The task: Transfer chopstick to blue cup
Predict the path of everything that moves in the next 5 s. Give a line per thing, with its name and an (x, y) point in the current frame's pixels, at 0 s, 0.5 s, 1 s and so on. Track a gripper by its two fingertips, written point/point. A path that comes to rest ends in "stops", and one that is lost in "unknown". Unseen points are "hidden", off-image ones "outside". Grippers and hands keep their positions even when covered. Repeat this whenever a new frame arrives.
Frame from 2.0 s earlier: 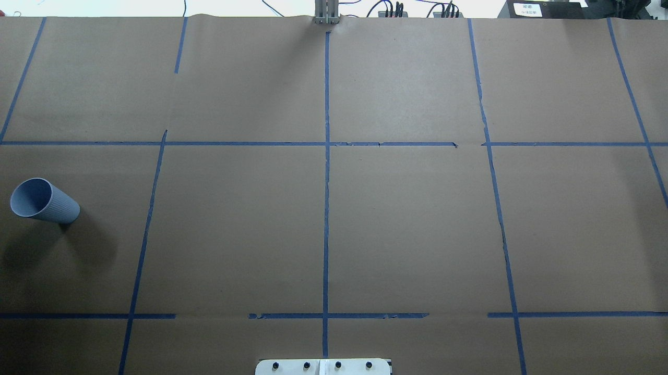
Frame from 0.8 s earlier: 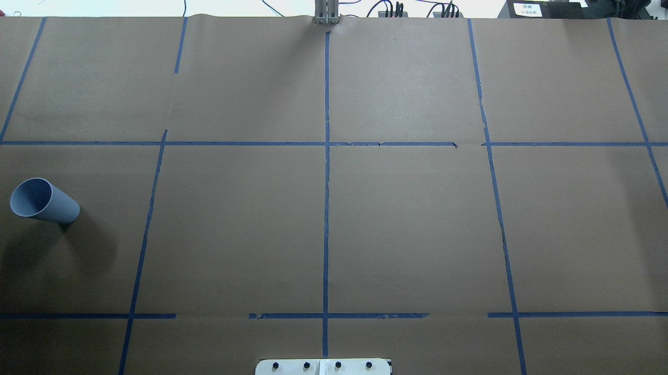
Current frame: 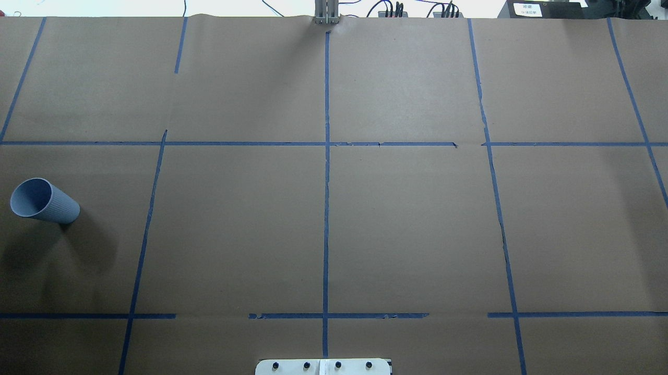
blue cup: (46, 201) (46, 201) (44, 203) (42, 205) (54, 202) (161, 191) (268, 179) (322, 185) (322, 196) stops
robot's left gripper: outside outside/(4, 192) outside/(30, 209) (5, 211)/(30, 213) (29, 203)/(30, 203) (82, 165)/(84, 165) (246, 179)/(248, 179) (303, 190)/(305, 190) (306, 197)/(309, 196) (279, 182)/(315, 173) (220, 151)/(267, 142)

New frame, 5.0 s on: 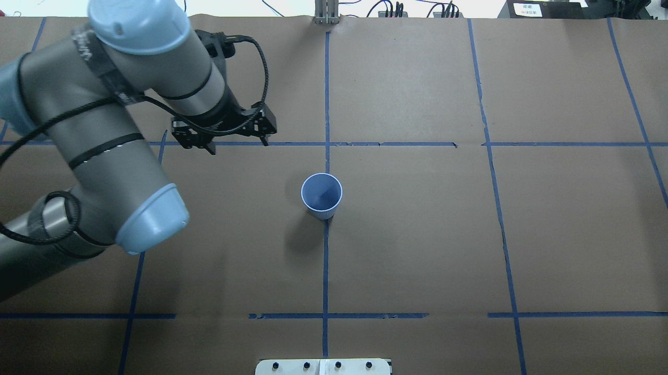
robot's left gripper: (216, 150)/(264, 141) (192, 145)/(241, 138) (191, 146)/(241, 139) (194, 148)/(243, 141) stops

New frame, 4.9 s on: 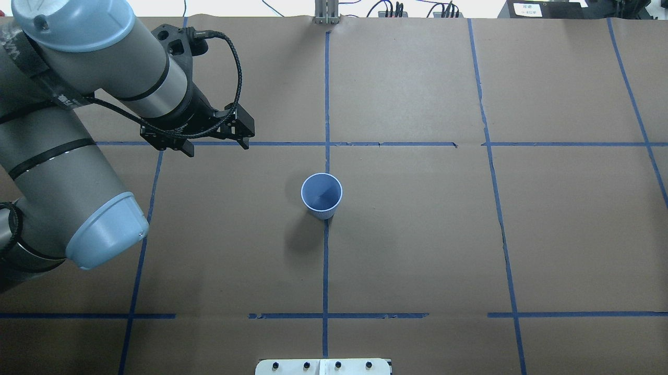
pink chopstick: hidden hidden hidden (622, 59) (511, 101) (417, 139) (337, 175) (319, 193) (315, 196) (317, 207) (317, 209)
robot's left gripper: (195, 152)/(244, 144) (193, 152)/(243, 145) (145, 143)/(194, 142) (49, 111)/(99, 120) outside/(3, 105) outside outside stops
robot's right gripper: outside outside outside (666, 43)/outside (510, 94)/(516, 95) (396, 149)/(401, 150) (334, 178)/(339, 179) (315, 194)/(320, 195) (311, 194)/(316, 195) (299, 183)/(333, 190) (372, 140)/(423, 149)

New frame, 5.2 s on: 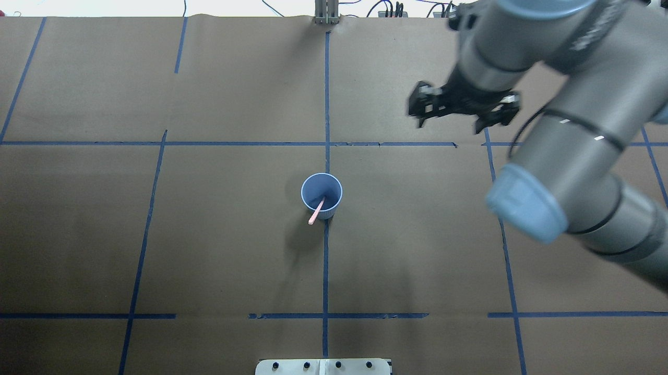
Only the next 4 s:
robot's right gripper: (425, 123)/(477, 128) (578, 95)/(629, 91) outside outside outside outside outside stops

